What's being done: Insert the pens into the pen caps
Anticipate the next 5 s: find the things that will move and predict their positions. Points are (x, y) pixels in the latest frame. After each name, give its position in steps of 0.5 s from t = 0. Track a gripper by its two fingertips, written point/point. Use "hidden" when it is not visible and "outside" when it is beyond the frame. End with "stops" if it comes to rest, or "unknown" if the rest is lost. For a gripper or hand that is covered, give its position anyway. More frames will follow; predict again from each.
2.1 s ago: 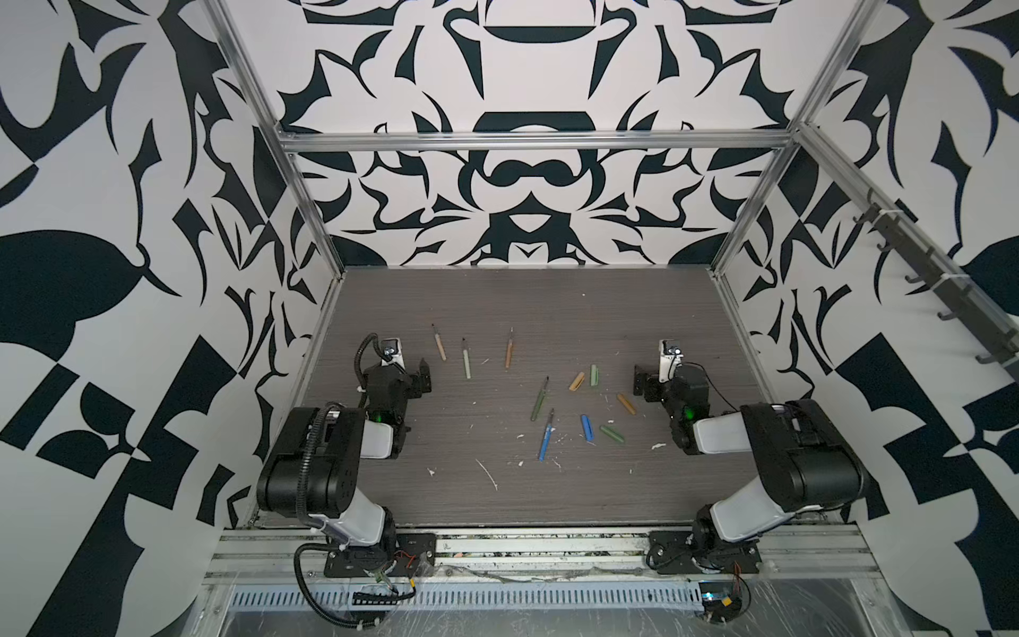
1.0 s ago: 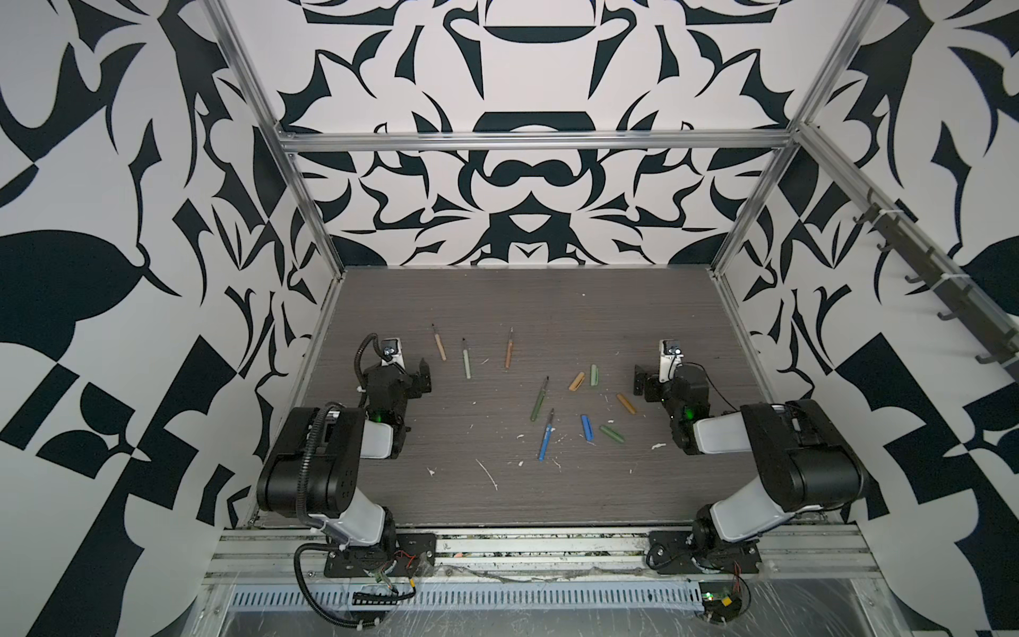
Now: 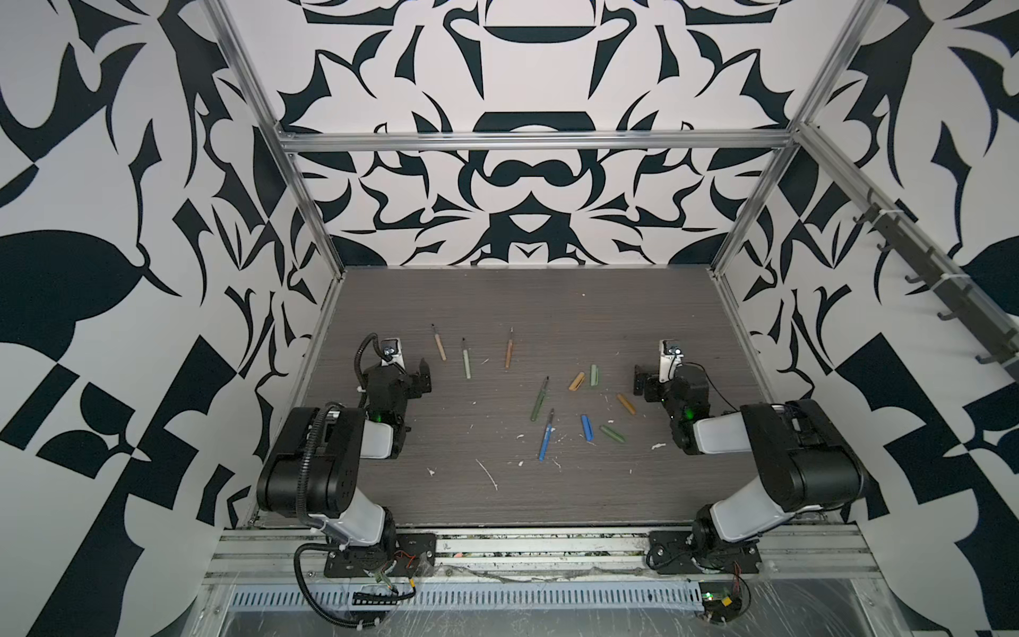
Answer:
robot's left gripper: (382, 364)/(421, 360) (371, 342)/(412, 336) (360, 339)/(397, 317) (384, 372)/(416, 356) (461, 380)/(489, 378) (517, 383)/(532, 387) (531, 406)/(540, 409) (531, 412)/(537, 414) (530, 411)/(533, 413) (534, 405)/(537, 407) (548, 404)/(551, 406)
robot's right gripper: (638, 367)/(676, 366) (655, 332)/(697, 337) (658, 347)/(674, 355) (642, 384)/(652, 386) (635, 393)/(635, 393) (637, 401)/(637, 401) (638, 403)/(639, 403) (638, 403)/(638, 403) (638, 403)/(638, 403) (608, 385)/(617, 387) (554, 391)/(566, 390)

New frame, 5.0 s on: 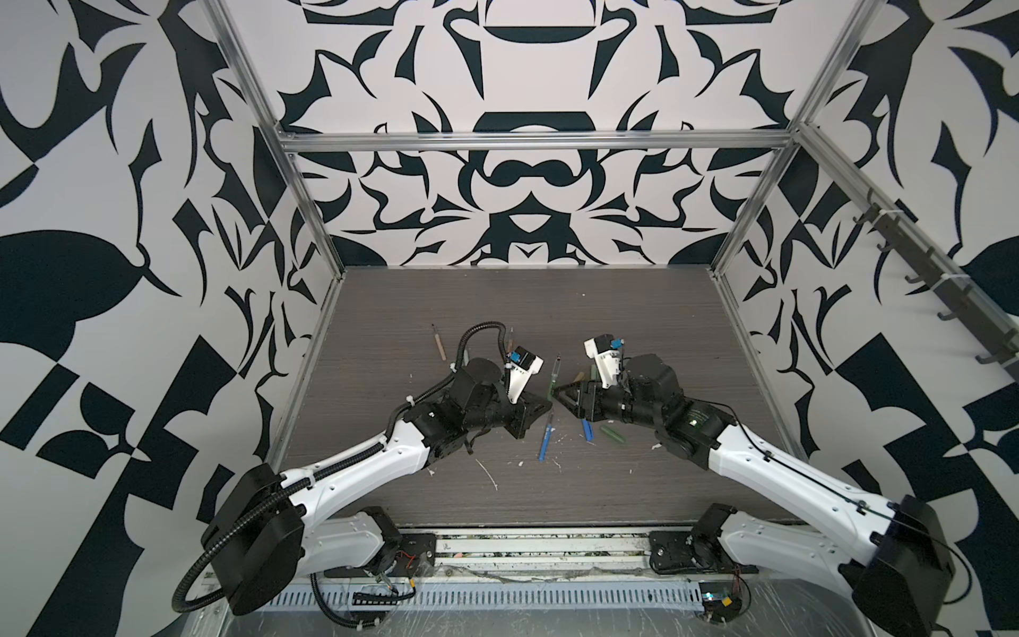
dark green pen: (551, 385) (553, 387) (554, 388) (555, 388) (553, 371) (548, 341) (564, 346) (560, 352) stops
robot's left gripper: (548, 404)/(551, 406) (548, 409)/(550, 411) (543, 409)/(554, 419) (550, 407)/(557, 414) (552, 407)/(554, 409) (531, 377)/(535, 379) (561, 365)/(564, 368) (557, 372)/(560, 375) stops
robot's right gripper: (554, 391)/(566, 390) (546, 380)/(553, 380) (546, 377)/(548, 377) (544, 379)/(546, 379) (543, 381)/(546, 380) (582, 378)/(590, 378) (611, 416)/(619, 416) (615, 428)/(624, 429) (619, 444)/(630, 445) (622, 436)/(633, 438) (622, 419)/(628, 420)

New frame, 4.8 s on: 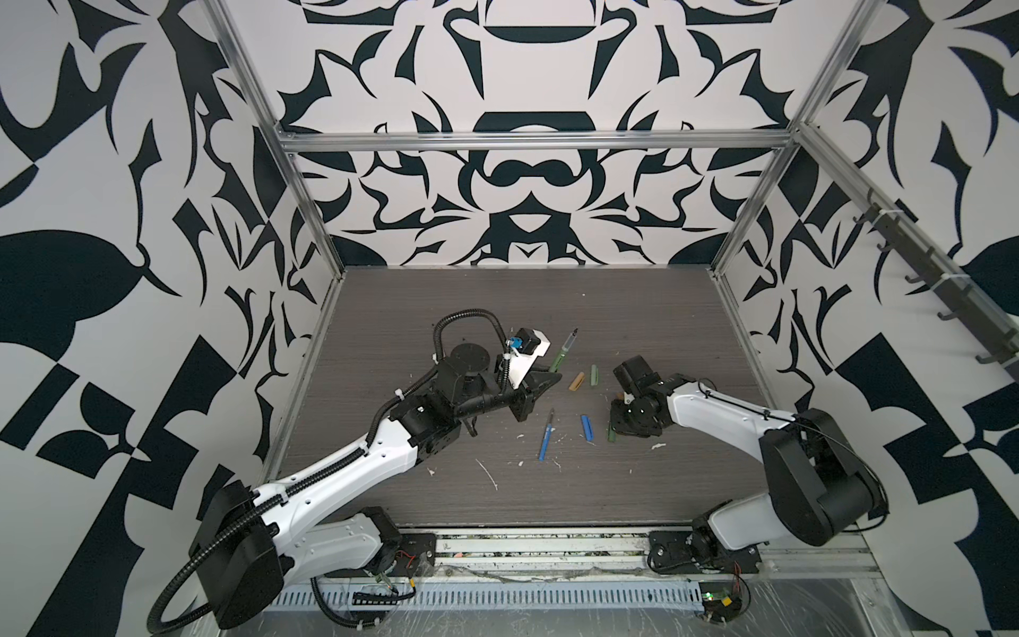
dark green pen cap: (613, 432) (613, 432) (613, 432) (613, 432) (613, 430) (613, 428) (610, 406) (610, 346) (594, 319) (587, 310) (581, 317)
robot's right gripper: (618, 427)/(627, 428) (620, 413)/(629, 414) (612, 420)/(621, 422) (610, 422)/(618, 423) (610, 423)/(617, 425) (608, 422)/(614, 423) (607, 402)/(612, 403) (610, 334)/(613, 334) (593, 300)/(597, 299) (586, 296)/(590, 295) (583, 302)/(586, 301)

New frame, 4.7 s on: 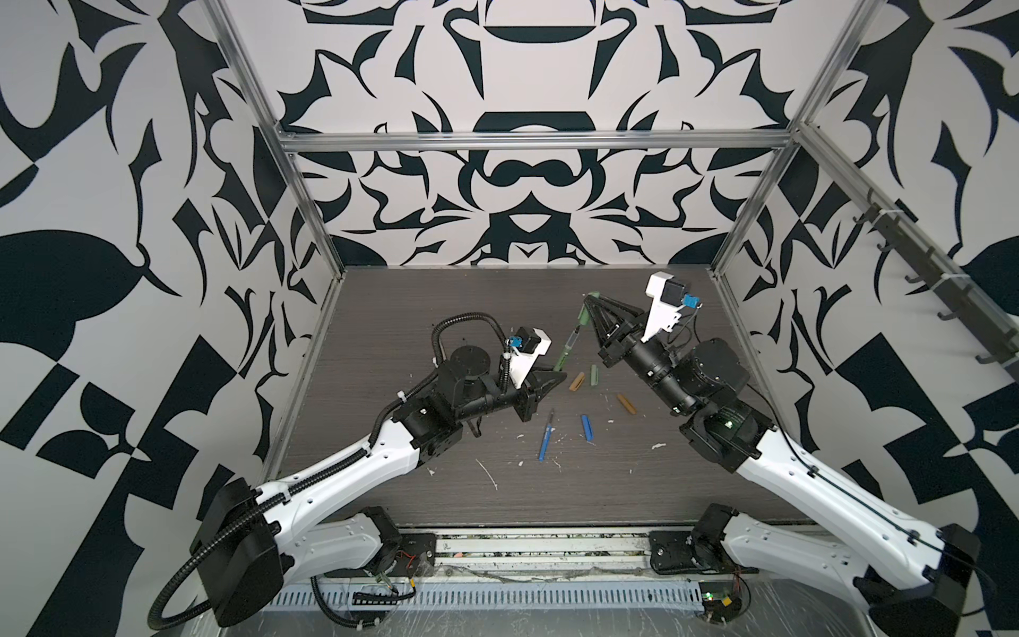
dark green pen cap: (586, 311) (577, 321) (569, 332) (564, 328) (566, 326) (571, 335) (569, 341) (565, 339) (570, 335) (572, 336) (562, 325)
robot's left gripper: (563, 373)/(566, 376) (563, 373)/(566, 376) (560, 376)/(563, 380) (558, 373)/(561, 377) (557, 367)/(560, 370) (564, 373)/(566, 377) (563, 378)/(565, 382) (555, 376)/(558, 379) (562, 369)/(565, 372) (560, 369)/(563, 372) (553, 354)/(556, 358)
robot's right gripper: (588, 298)/(591, 296) (579, 306)/(583, 305) (573, 319)/(576, 317) (564, 331)/(568, 329) (571, 345)/(581, 339) (568, 316)/(581, 308) (568, 326)/(572, 324) (561, 326)/(564, 324) (566, 322)/(569, 321) (567, 327)/(569, 325) (554, 340)/(566, 334)

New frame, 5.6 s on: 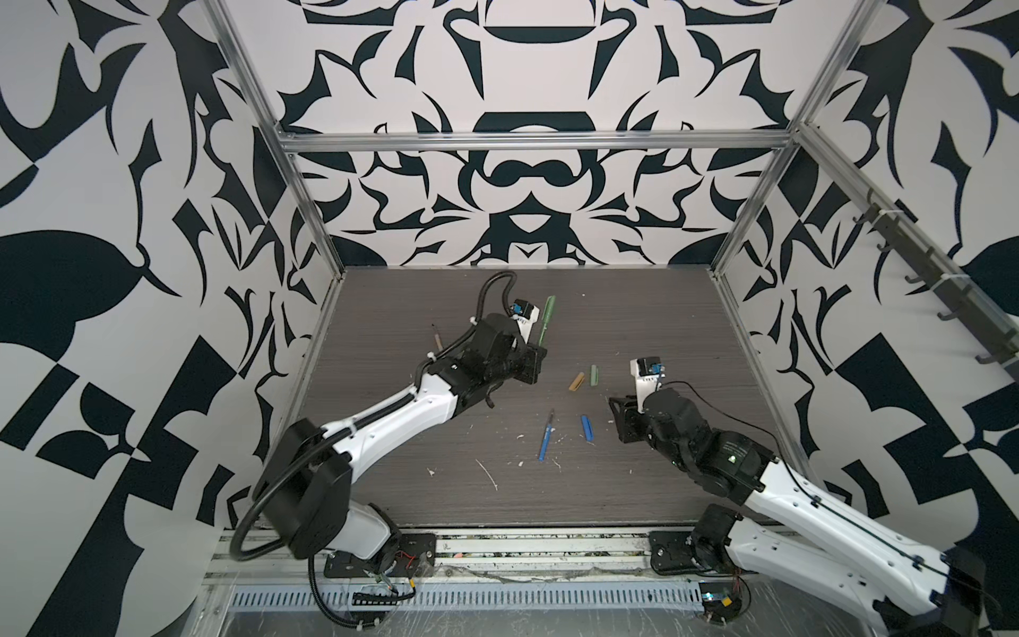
dark green pen: (546, 325) hidden hidden (548, 350) stops
dark green pen cap: (549, 309) hidden hidden (553, 338) stops
robot's left gripper: (541, 352)/(545, 353) (546, 355)/(550, 355) (535, 355)/(539, 356) (538, 360)/(543, 360) (532, 351)/(547, 353) (502, 398)/(519, 401) (527, 434)/(543, 440) (539, 440)/(552, 448) (532, 438)/(544, 445) (528, 441)/(536, 446) (526, 443)/(530, 445)
robot's right gripper: (611, 400)/(626, 398) (641, 403)/(658, 406) (640, 405)/(656, 407) (638, 406)/(654, 408) (633, 409)/(649, 411) (611, 418)/(624, 418) (595, 406)/(606, 405) (612, 405)/(620, 405) (619, 408)/(626, 408) (619, 408)/(626, 408) (606, 407)/(617, 406)

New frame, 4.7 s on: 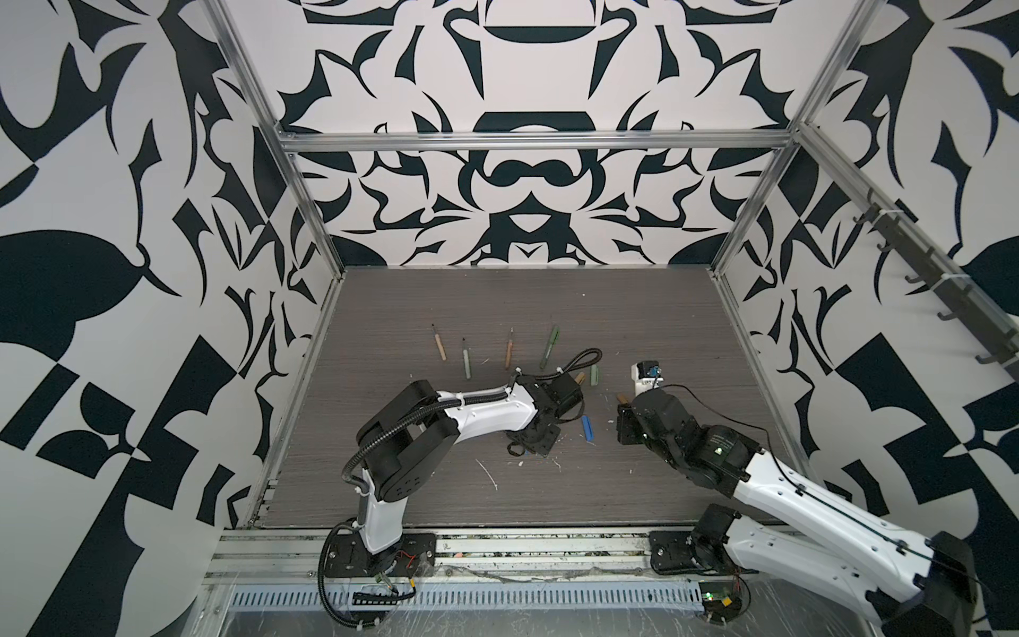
robot's left gripper: (530, 442)/(533, 445) (528, 433)/(531, 435) (551, 419)/(554, 422) (549, 416)/(561, 428) (551, 418)/(559, 426) (553, 423)/(557, 425) (526, 409)/(530, 412) (547, 406)/(550, 409) (543, 410)/(546, 413) stops
robot's right gripper: (619, 408)/(625, 408) (595, 409)/(607, 407) (559, 405)/(571, 400) (553, 397)/(555, 396) (551, 396)/(553, 396) (547, 397)/(551, 396) (583, 412)/(596, 410) (583, 437)/(599, 431) (587, 435)/(603, 429) (597, 427)/(612, 424) (591, 410)/(605, 408)

